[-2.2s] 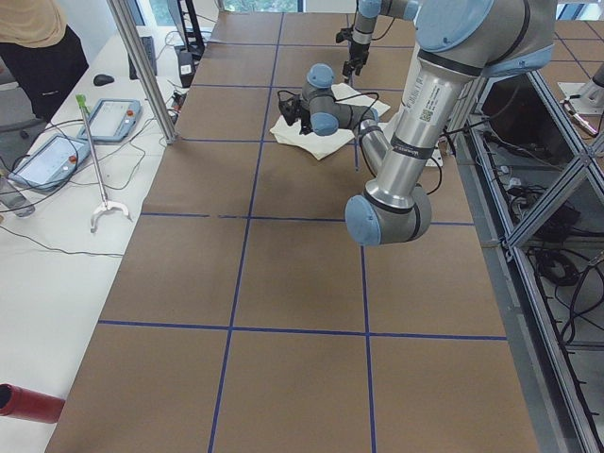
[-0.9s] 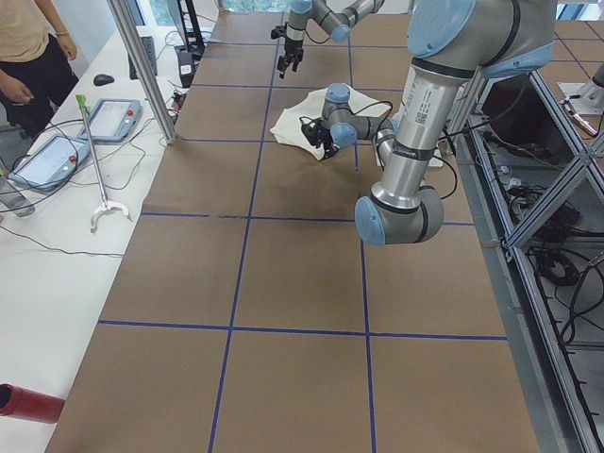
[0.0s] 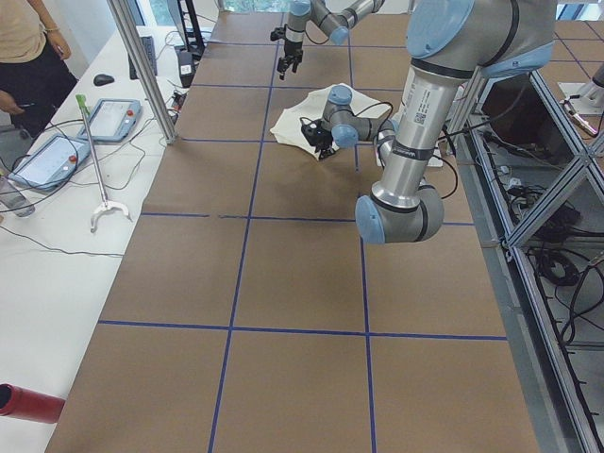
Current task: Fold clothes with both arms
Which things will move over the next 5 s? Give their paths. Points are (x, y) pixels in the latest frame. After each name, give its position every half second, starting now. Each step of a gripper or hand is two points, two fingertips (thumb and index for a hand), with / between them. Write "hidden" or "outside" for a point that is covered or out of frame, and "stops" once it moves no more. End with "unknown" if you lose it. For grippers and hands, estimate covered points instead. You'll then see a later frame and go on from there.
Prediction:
cream shirt: (327, 122) (322, 124) (302, 135) (280, 145) stops
robot's left gripper: (320, 160)/(315, 152) (310, 157)/(309, 156) (262, 156)/(262, 156) (215, 142)/(215, 141) (211, 142)/(208, 135) (219, 145)/(217, 137) (221, 145)/(219, 137) stops
robot's right gripper: (282, 81)/(293, 74) (282, 82)/(293, 75) (281, 82)/(292, 75) (281, 84)/(292, 79) (292, 98)/(304, 94) (312, 118)/(323, 113) (316, 128)/(326, 123) stops

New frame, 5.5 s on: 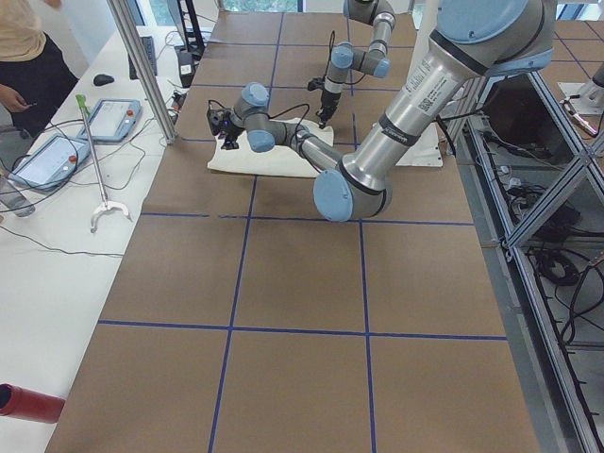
human hand on the left: (24, 102)/(27, 109) (45, 89)/(47, 97) (67, 76)/(66, 84) (86, 65)/(83, 73) (77, 71)/(75, 80) (69, 74)/(68, 83) (63, 71)/(61, 80) (57, 69)/(55, 78) (55, 67)/(53, 75) (59, 64)/(56, 73) (62, 61)/(59, 70)
human hand on the right: (52, 6)/(59, 8) outside outside outside outside (92, 40)/(97, 45) (93, 37)/(98, 43) stops
robot's left gripper: (222, 149)/(220, 139) (240, 148)/(237, 138) (287, 151)/(282, 141) (318, 167)/(312, 158) (332, 171)/(325, 162) (338, 173)/(331, 164) (338, 175)/(331, 166) (338, 175)/(331, 166) (338, 176)/(331, 168) (334, 170)/(334, 170) (335, 157)/(335, 157)
robot's right gripper: (321, 129)/(321, 129) (323, 122)/(323, 122) (324, 118)/(324, 118) stops

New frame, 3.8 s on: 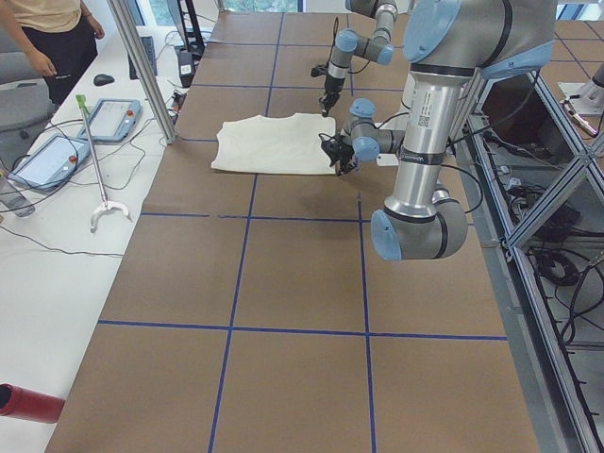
reacher stick with green handle: (97, 168) (97, 168) (97, 168) (97, 168) (97, 168) (97, 168) (97, 168) (98, 167) (99, 166) (99, 165) (87, 127)
human hand on the left: (54, 68)/(52, 76) (57, 65)/(55, 74) (60, 63)/(58, 71) (63, 62)/(60, 70) (61, 75)/(58, 84) (59, 89)/(56, 97) (60, 98)/(57, 108) (72, 95)/(70, 109) (84, 91)/(84, 110) (90, 93)/(85, 110) outside
human hand on the right: (95, 34)/(99, 40) (95, 34)/(99, 40) (95, 35)/(98, 40) (94, 36)/(97, 41) (87, 41)/(91, 47) (81, 47)/(84, 53) (76, 51)/(80, 57) (80, 47)/(84, 52) (84, 42)/(87, 48) stops
robot's left gripper: (338, 175)/(331, 166) (336, 173)/(332, 169) (333, 167)/(333, 166) (342, 141)/(342, 141) (343, 119)/(343, 118) (310, 128)/(310, 127) (276, 142)/(276, 142) (263, 157)/(263, 156) (251, 153)/(251, 153) (244, 147)/(244, 147) (238, 151)/(237, 149)
robot's right gripper: (324, 118)/(324, 118) (324, 118)/(324, 118) (324, 118)/(324, 118) (332, 109)/(333, 109) (330, 90)/(330, 90) (297, 96)/(297, 96) (274, 107)/(274, 107) (263, 118)/(263, 118) (260, 117)/(260, 116) stops

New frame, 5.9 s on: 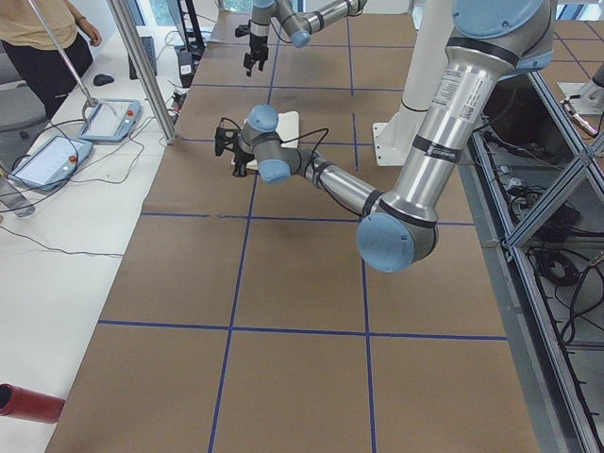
reacher stick with green handle: (64, 55) (75, 29) (81, 10) (72, 15) (63, 19) stops
robot's left gripper: (234, 174)/(235, 162) (224, 243)/(233, 227) (230, 303)/(247, 274) (236, 295)/(249, 264) (268, 306)/(276, 274) (274, 284)/(284, 253) (270, 275)/(281, 245) (266, 281)/(277, 251) (269, 277)/(280, 247) (272, 273)/(283, 243) (275, 274)/(285, 243)
robot's right gripper: (249, 78)/(260, 73) (260, 38)/(264, 31) (278, 16)/(277, 8) (287, 15)/(286, 6) (288, 16)/(287, 7) (291, 19)/(290, 11) (294, 22)/(293, 13) (295, 24)/(295, 16) (297, 22)/(297, 14) (296, 18)/(297, 11) (296, 15)/(296, 8)

